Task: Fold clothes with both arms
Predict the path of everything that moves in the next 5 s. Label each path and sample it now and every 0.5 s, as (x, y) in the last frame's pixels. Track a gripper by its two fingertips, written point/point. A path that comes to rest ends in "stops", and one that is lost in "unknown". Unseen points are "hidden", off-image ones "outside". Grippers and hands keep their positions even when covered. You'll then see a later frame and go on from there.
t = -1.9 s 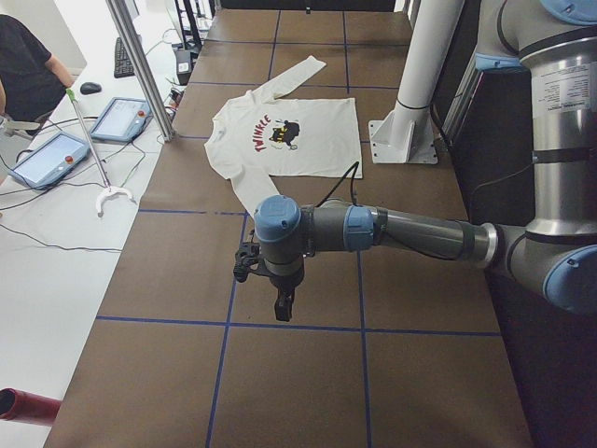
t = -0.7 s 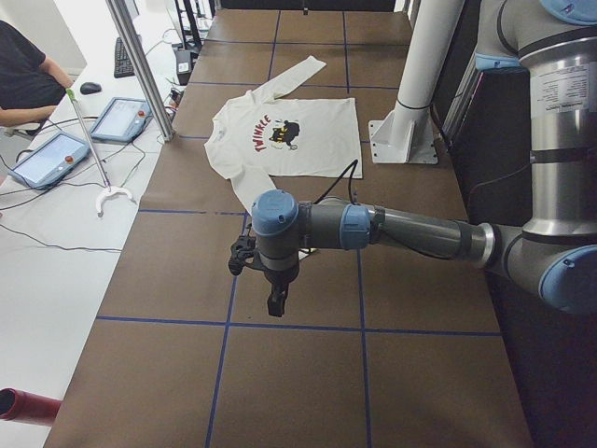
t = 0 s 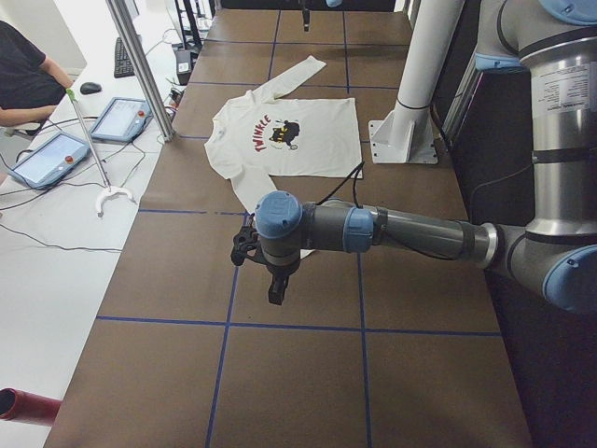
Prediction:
robot's left gripper: (280, 298)/(290, 265) (281, 296)/(290, 263) (281, 296)/(291, 263) (282, 295)/(291, 263) (282, 295)/(292, 262) (283, 295)/(292, 262) (283, 294)/(292, 261) (283, 292)/(292, 260) (282, 290)/(292, 257) (281, 286)/(291, 253) (276, 267)/(287, 236)
robot's right gripper: (307, 32)/(306, 26) (307, 51)/(307, 46) (308, 55)/(309, 51) (310, 58)/(311, 53) (311, 58)/(311, 56) (311, 57)/(311, 57) (306, 59)/(306, 59) (290, 82)/(290, 82) (280, 121)/(280, 121) (280, 154)/(280, 154) (276, 158)/(281, 153)

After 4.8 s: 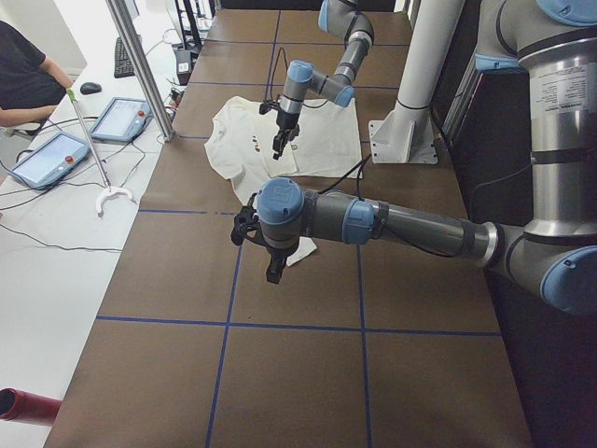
robot's left gripper: (278, 276)/(289, 244) (274, 263)/(281, 234) (276, 261)/(278, 235) (284, 260)/(286, 239) (286, 267)/(288, 250) (289, 267)/(291, 251) (290, 264)/(291, 252) (290, 247)/(290, 247) (283, 177)/(283, 177) (276, 109)/(276, 109) (282, 89)/(282, 89)
robot's right gripper: (277, 160)/(279, 157) (274, 142)/(282, 136) (262, 109)/(271, 103) (271, 82)/(276, 75) (280, 67)/(282, 61) (281, 66)/(283, 60) (281, 65)/(284, 59) (281, 65)/(284, 59) (282, 51)/(284, 46) (285, 39)/(287, 35) (291, 36)/(292, 32)

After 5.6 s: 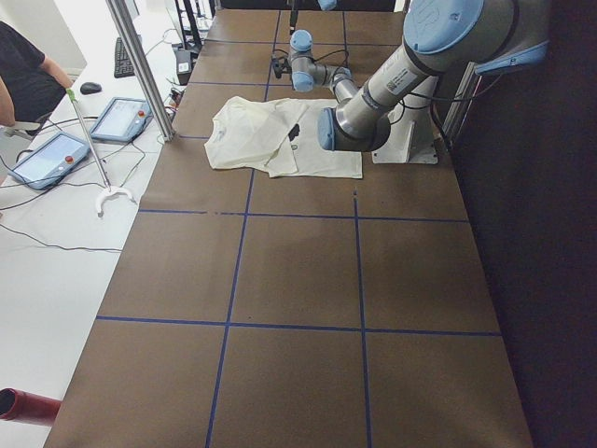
robot's left gripper: (294, 88)/(292, 82) (286, 95)/(282, 79) (291, 122)/(288, 107) (291, 136)/(289, 122) (292, 140)/(288, 123) (292, 141)/(289, 124) (292, 141)/(289, 124) (292, 141)/(289, 124) (292, 140)/(289, 123) (291, 137)/(288, 120) (294, 141)/(291, 123)
robot's right gripper: (292, 36)/(293, 32) (293, 48)/(295, 44) (315, 88)/(320, 83) (335, 103)/(341, 98) (343, 104)/(350, 97) (350, 104)/(356, 96) (351, 104)/(357, 97) (352, 103)/(355, 99) (353, 101)/(353, 101) (353, 100)/(354, 100) (350, 93)/(350, 93)

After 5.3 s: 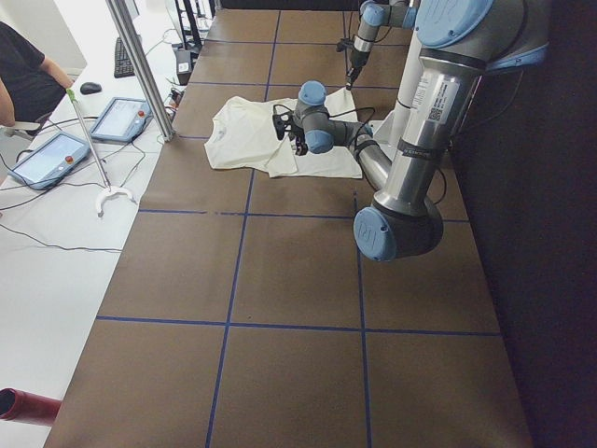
cream long-sleeved shirt: (284, 135) (284, 135) (284, 135) (284, 135) (284, 135) (285, 136) (285, 136) (282, 136) (278, 136) (270, 136) (266, 137)
robot's left gripper: (299, 155)/(294, 138) (335, 168)/(326, 155) (357, 177)/(348, 167) (363, 179)/(355, 170) (363, 181)/(356, 173) (363, 179)/(360, 176) (364, 169)/(363, 169) (368, 151)/(367, 151) (327, 141)/(327, 141) (281, 150)/(280, 149) (254, 162)/(254, 162)
robot's right gripper: (348, 90)/(348, 90) (349, 91)/(349, 91) (348, 91)/(349, 91) (349, 91)/(349, 91) (349, 91)/(349, 91) (349, 91)/(350, 91) (352, 91)/(352, 91) (359, 83)/(359, 82) (333, 84)/(333, 83) (296, 89)/(296, 88) (270, 89)/(270, 88)

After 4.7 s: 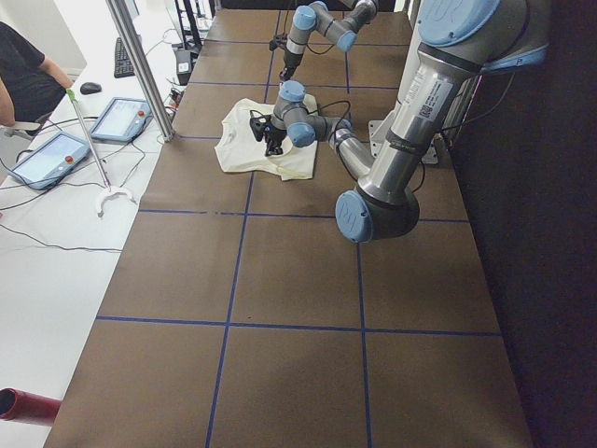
robot's left gripper: (270, 154)/(269, 154) (249, 164)/(249, 164) (239, 164)/(239, 164) (237, 167)/(237, 167) (235, 168)/(234, 163) (231, 168)/(229, 158) (236, 166)/(234, 156) stops
robot's right gripper: (286, 87)/(286, 87) (264, 91)/(264, 91) (256, 92)/(256, 92) (253, 95)/(253, 95) (250, 99)/(251, 98) (247, 94)/(251, 91) (269, 92)/(275, 87) (285, 96)/(294, 91) (293, 101)/(302, 96) (297, 103)/(302, 99) (301, 101)/(301, 101)

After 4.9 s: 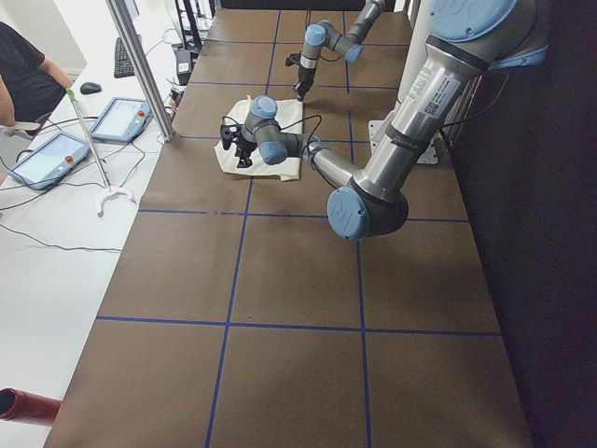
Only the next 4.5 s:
cream long-sleeved shirt: (261, 138) (299, 122) (328, 112) (336, 113) (336, 113) (336, 113) (336, 113) (334, 114) (322, 120) (313, 124)
robot's left gripper: (239, 167)/(237, 157) (247, 157)/(245, 146) (258, 143)/(258, 132) (292, 136)/(287, 116) (321, 144)/(314, 127) (327, 149)/(321, 136) (327, 151)/(321, 139) (326, 151)/(324, 146) (308, 149)/(307, 148) (247, 148)/(247, 147)
robot's right gripper: (301, 102)/(301, 101) (329, 87)/(329, 87) (388, 79)/(388, 79) (372, 80)/(377, 74) (322, 70)/(333, 66) (304, 68)/(315, 64) (301, 68)/(312, 65) (298, 67)/(309, 64) (294, 65)/(306, 62) (291, 63)/(303, 62)

